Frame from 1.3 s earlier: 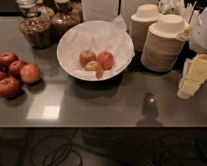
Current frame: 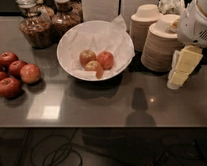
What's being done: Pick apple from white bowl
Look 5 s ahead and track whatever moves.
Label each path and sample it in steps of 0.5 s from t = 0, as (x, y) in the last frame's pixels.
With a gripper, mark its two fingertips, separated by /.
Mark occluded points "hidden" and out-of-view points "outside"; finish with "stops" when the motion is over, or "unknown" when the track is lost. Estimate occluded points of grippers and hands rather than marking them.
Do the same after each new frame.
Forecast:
robot gripper with yellow fingers: (174, 88)/(170, 85) (153, 77)/(151, 74) (133, 67)/(131, 64) (132, 67)/(130, 64) (127, 68)/(125, 65) (102, 61)/(100, 58) (86, 60)/(85, 57) (78, 62)/(78, 59) (77, 64)/(77, 60) (77, 65)/(77, 61) (78, 65)/(79, 60)

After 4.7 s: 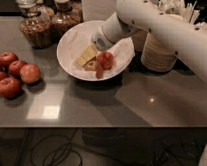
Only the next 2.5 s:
robot gripper with yellow fingers: (77, 66)/(77, 61) (79, 65)/(79, 60) (80, 65)/(81, 59) (80, 64)/(82, 57) (79, 63)/(81, 56) (78, 62)/(80, 55)

